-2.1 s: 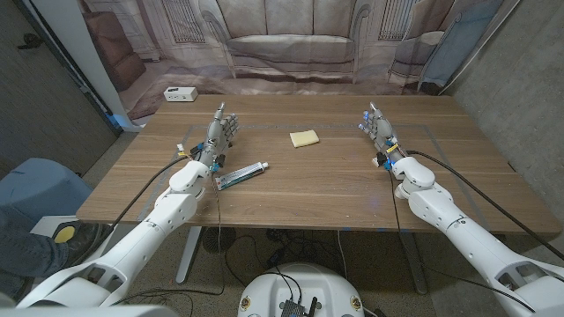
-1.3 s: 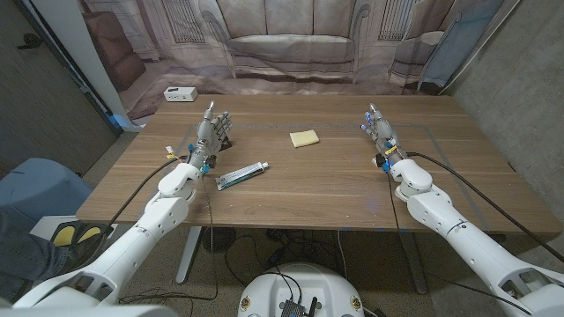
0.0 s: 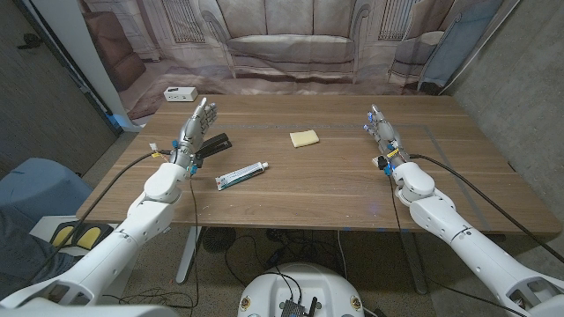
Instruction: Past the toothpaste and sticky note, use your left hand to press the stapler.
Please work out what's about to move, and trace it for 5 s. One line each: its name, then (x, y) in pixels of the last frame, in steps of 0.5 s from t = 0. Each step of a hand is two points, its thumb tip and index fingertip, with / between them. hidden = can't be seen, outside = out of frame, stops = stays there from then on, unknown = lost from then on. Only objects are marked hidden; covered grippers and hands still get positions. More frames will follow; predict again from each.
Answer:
left robot hand: (204, 99)/(214, 104) (207, 100)/(213, 105) (209, 101)/(210, 106) (209, 103)/(206, 106) (212, 105)/(204, 104) (214, 107)/(202, 104) (218, 110)/(204, 106) (224, 113)/(210, 109) (227, 117)/(213, 114) (230, 122)/(216, 119) (231, 125)/(217, 123)
right robot hand: (373, 106)/(369, 114) (373, 106)/(370, 115) (375, 107)/(371, 115) (377, 107)/(372, 117) (378, 108)/(373, 117) (379, 108)/(375, 118) (379, 109)/(375, 118) (381, 110)/(376, 119) stops

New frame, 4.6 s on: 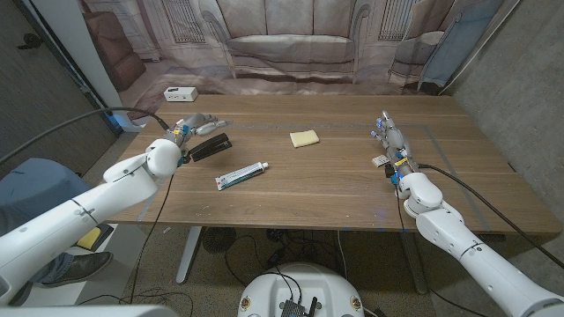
left robot hand: (231, 122)/(217, 120) (231, 125)/(217, 123) (232, 129)/(218, 127) (234, 131)/(218, 130) (236, 132)/(218, 134) (237, 134)/(218, 136) (238, 135)/(218, 137) stops

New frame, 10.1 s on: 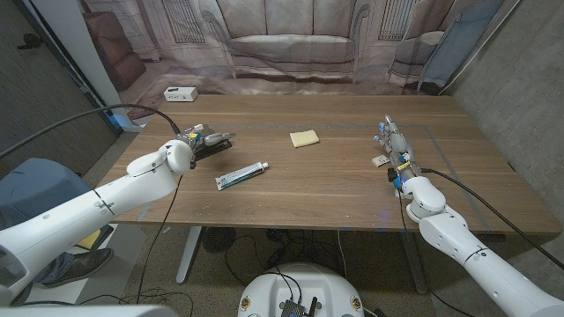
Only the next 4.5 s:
left robot hand: (235, 134)/(216, 135) (233, 129)/(215, 130) (231, 124)/(215, 125) (229, 120)/(214, 120) (230, 116)/(218, 118) (230, 113)/(221, 115) (234, 109)/(233, 116) (235, 106)/(241, 114) (238, 104)/(245, 111) (240, 102)/(249, 109)

